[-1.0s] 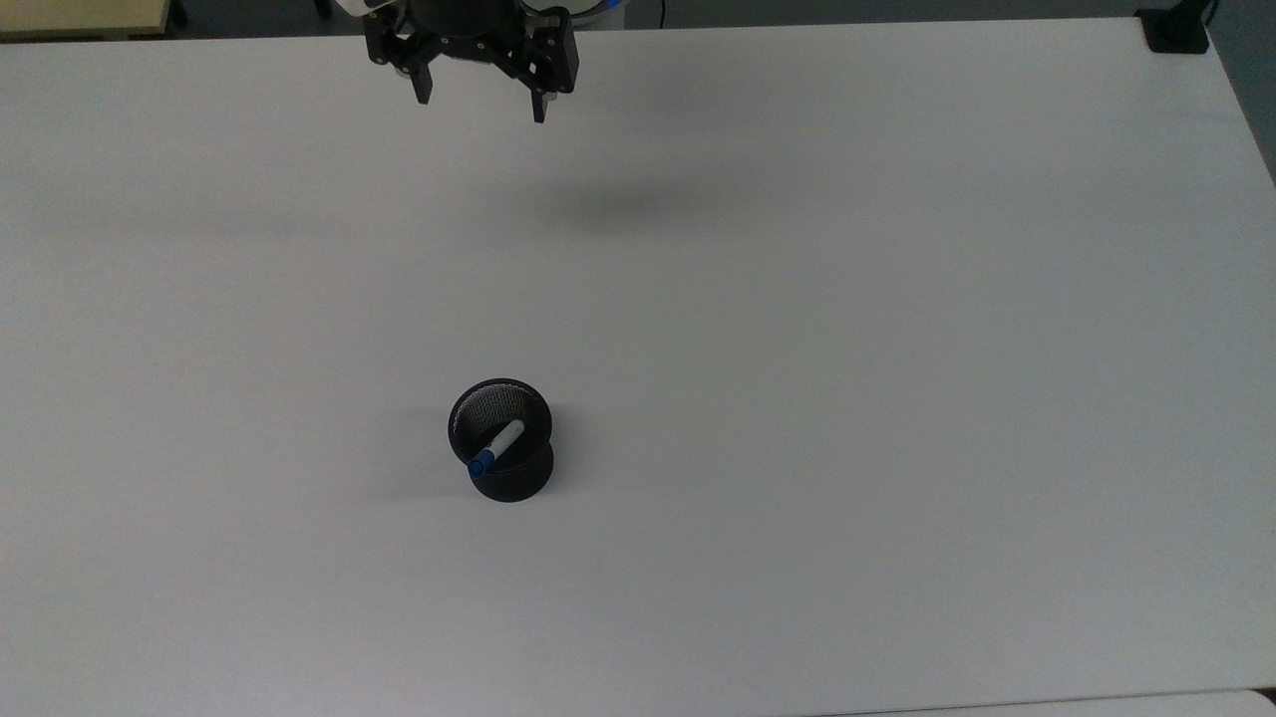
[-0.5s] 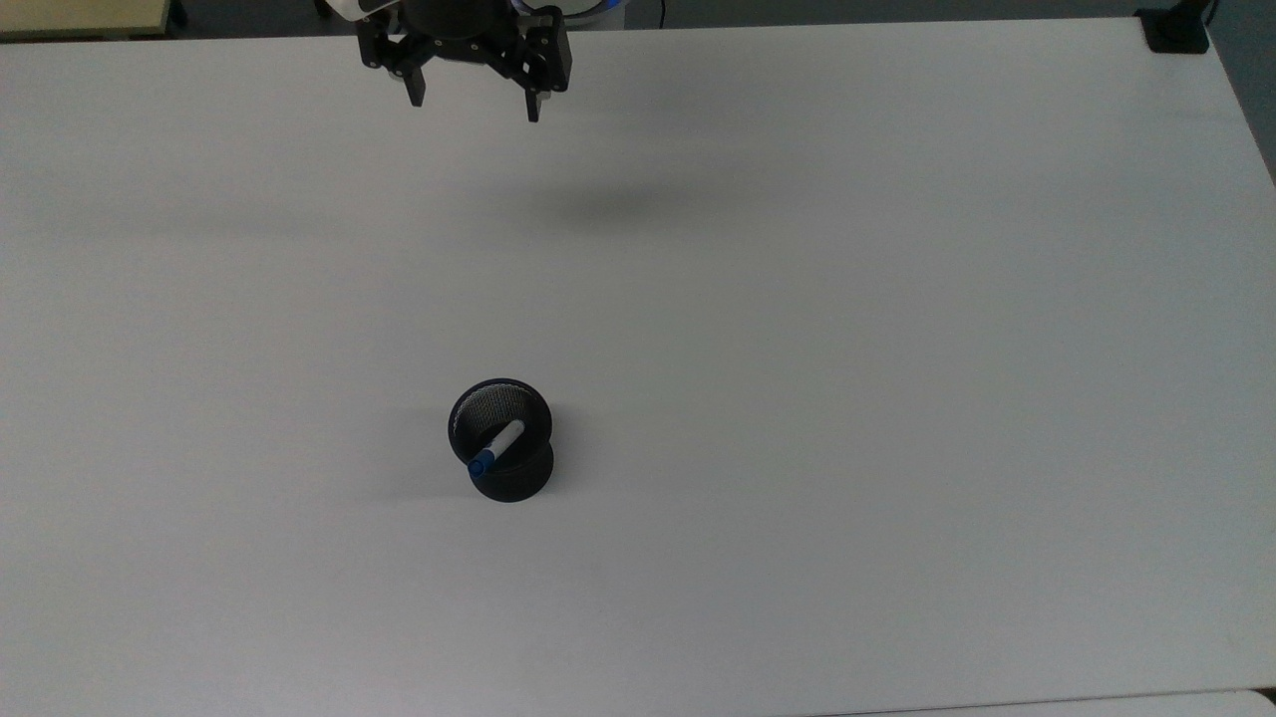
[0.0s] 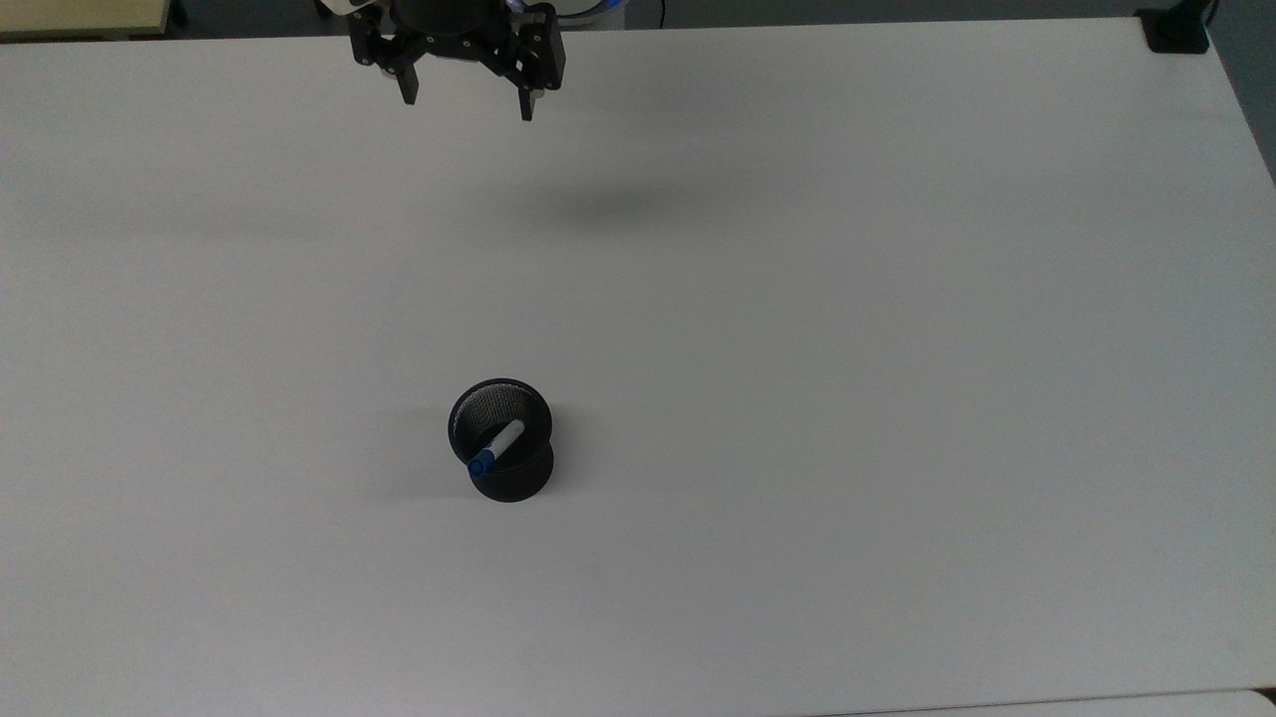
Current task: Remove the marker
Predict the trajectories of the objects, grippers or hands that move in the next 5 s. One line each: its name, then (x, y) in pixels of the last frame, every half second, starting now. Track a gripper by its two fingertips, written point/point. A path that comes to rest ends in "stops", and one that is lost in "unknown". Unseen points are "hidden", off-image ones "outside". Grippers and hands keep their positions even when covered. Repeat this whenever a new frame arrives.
white marker with blue cap: (498, 446) (498, 446) (498, 446) (498, 446) (498, 446) (498, 446) (498, 446) (498, 446) (498, 445) (495, 442) (458, 344)
gripper: (417, 99)/(523, 112) (407, 102)/(514, 116) (406, 228)/(513, 242) (400, 370)/(497, 389) (409, 446)/(496, 465) (442, 483)/(496, 496) (461, 485)/(512, 496) (459, 477)/(506, 486) (470, 473)/(498, 478) (470, 464)/(489, 467) (419, 354)/(441, 358)

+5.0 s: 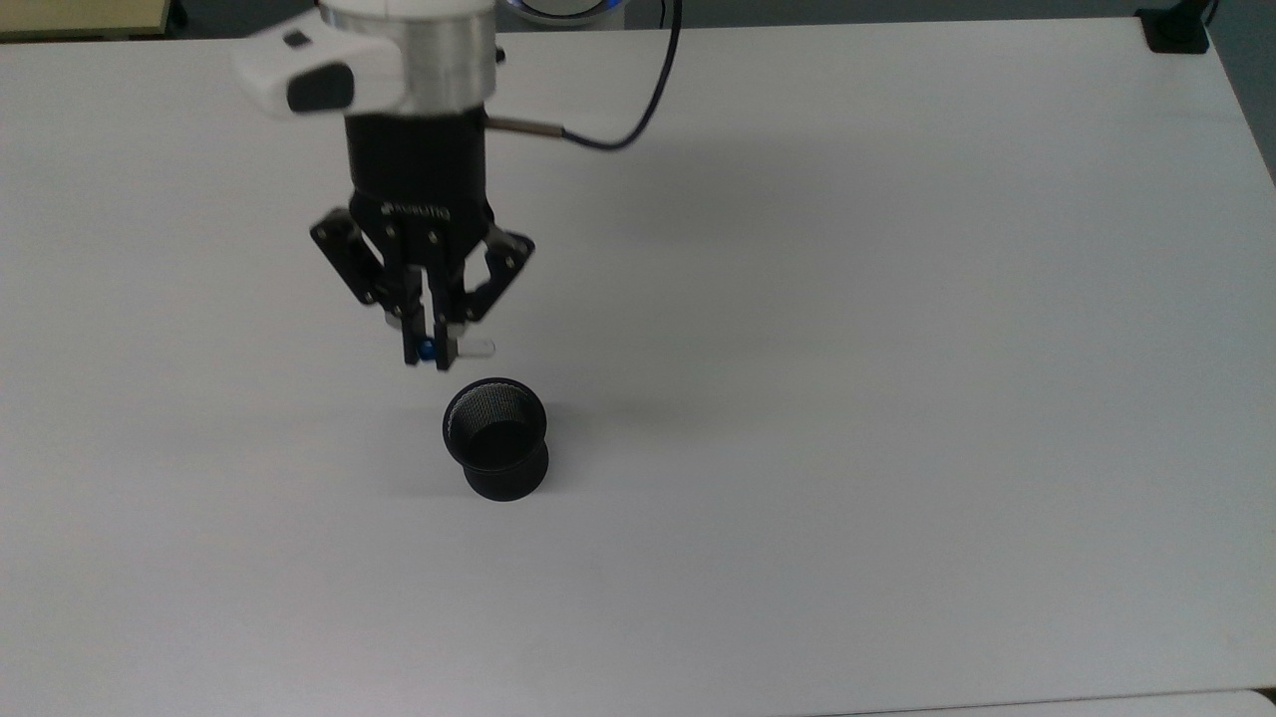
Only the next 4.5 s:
white marker with blue cap: (457, 349) (492, 188) (503, 176) (505, 223) (496, 241) (480, 249) (447, 251) (467, 249) (462, 250) (453, 251)
gripper: (420, 358)/(443, 362) (475, 197)/(494, 196) (496, 213)/(513, 210) (513, 275)/(528, 272) (499, 289)/(514, 287) (469, 299)/(507, 294) (440, 302)/(521, 297) (408, 179)/(510, 179) (409, 93)/(516, 102) (407, 88)/(512, 101)

